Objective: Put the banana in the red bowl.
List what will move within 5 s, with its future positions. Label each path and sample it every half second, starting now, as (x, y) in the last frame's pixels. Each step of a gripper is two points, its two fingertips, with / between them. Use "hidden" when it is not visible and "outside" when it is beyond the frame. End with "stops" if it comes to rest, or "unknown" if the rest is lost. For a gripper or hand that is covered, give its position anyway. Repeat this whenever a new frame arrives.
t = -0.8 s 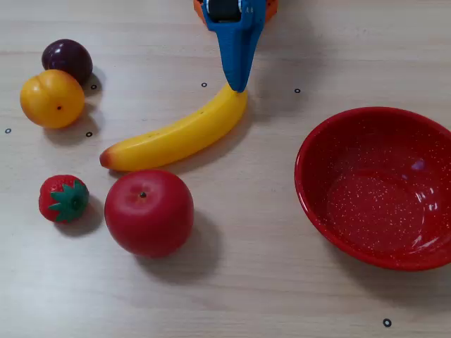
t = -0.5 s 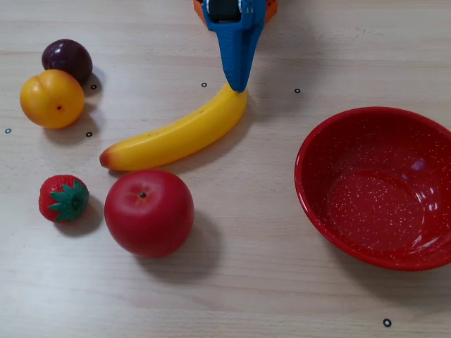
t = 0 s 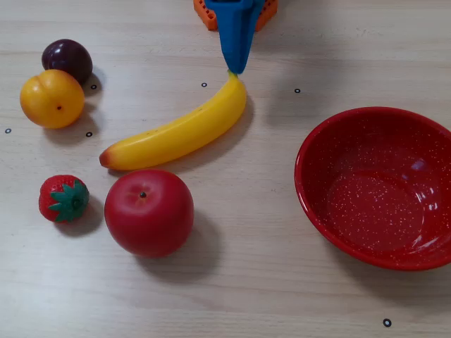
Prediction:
yellow banana: (181, 133) (181, 133) (181, 133) (181, 133) (181, 133) (184, 134) (159, 86) (221, 53) (311, 98) (359, 160) (377, 187)
blue robot gripper: (235, 73)/(240, 73) (205, 57)/(209, 57) (191, 74)/(187, 63) (200, 127)/(184, 95) (223, 164)/(195, 114) (211, 160)/(196, 119) (193, 115)/(184, 70) (270, 83)/(243, 40) (373, 120)/(329, 79) (399, 160)/(356, 125) (373, 122)/(347, 103)

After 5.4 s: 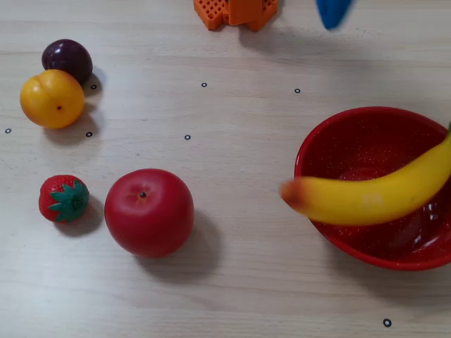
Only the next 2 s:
blue robot gripper: (329, 28)/(334, 26) (277, 51)/(282, 51) (245, 75)/(250, 76) (244, 90)/(249, 92) (244, 90)/(249, 92)

